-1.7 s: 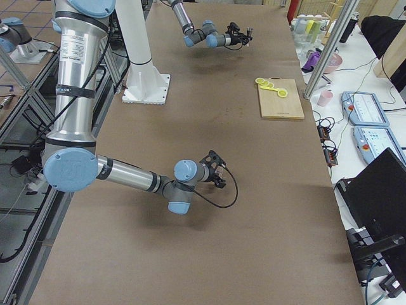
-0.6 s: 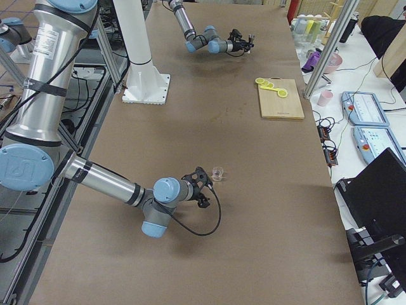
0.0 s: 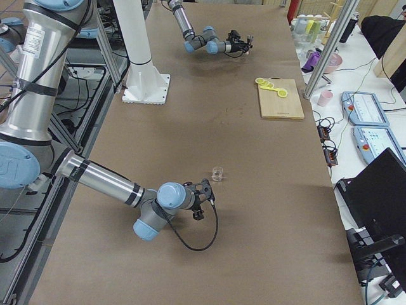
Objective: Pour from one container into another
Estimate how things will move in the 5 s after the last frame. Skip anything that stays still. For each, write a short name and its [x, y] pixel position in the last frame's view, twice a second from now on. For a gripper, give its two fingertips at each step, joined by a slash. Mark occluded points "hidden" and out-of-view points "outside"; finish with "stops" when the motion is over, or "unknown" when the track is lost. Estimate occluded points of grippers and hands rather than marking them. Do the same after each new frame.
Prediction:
steel jigger: [249, 45] [244, 46] [239, 46] [235, 47] [233, 48] stops
robot's left gripper: [250, 46]/[252, 48] [247, 47]/[248, 48] [241, 47]/[243, 49] [237, 48]/[238, 50] [236, 48]/[237, 50] [234, 46]/[237, 51] [233, 44]/[237, 51] [232, 40]/[236, 47] [232, 34]/[236, 42] [232, 32]/[235, 41] [234, 38]/[235, 48]
robot's right gripper: [196, 193]/[202, 212] [200, 195]/[203, 215] [202, 186]/[202, 206] [197, 185]/[197, 205] [187, 200]/[185, 222] [183, 203]/[180, 226] [186, 198]/[183, 220] [191, 193]/[189, 216] [194, 191]/[193, 214] [195, 196]/[194, 218] [196, 196]/[195, 219]

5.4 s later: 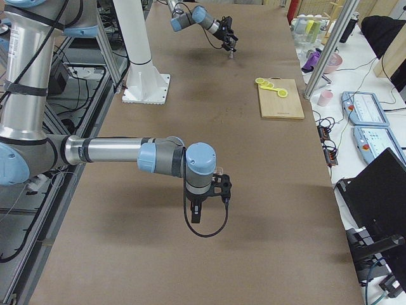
robot's left gripper: [237, 42]/[236, 52] [240, 47]/[235, 56] [245, 42]/[237, 49] [254, 25]/[246, 31] [253, 7]/[247, 13] [240, 1]/[236, 5] outside/[224, 1] outside outside outside outside

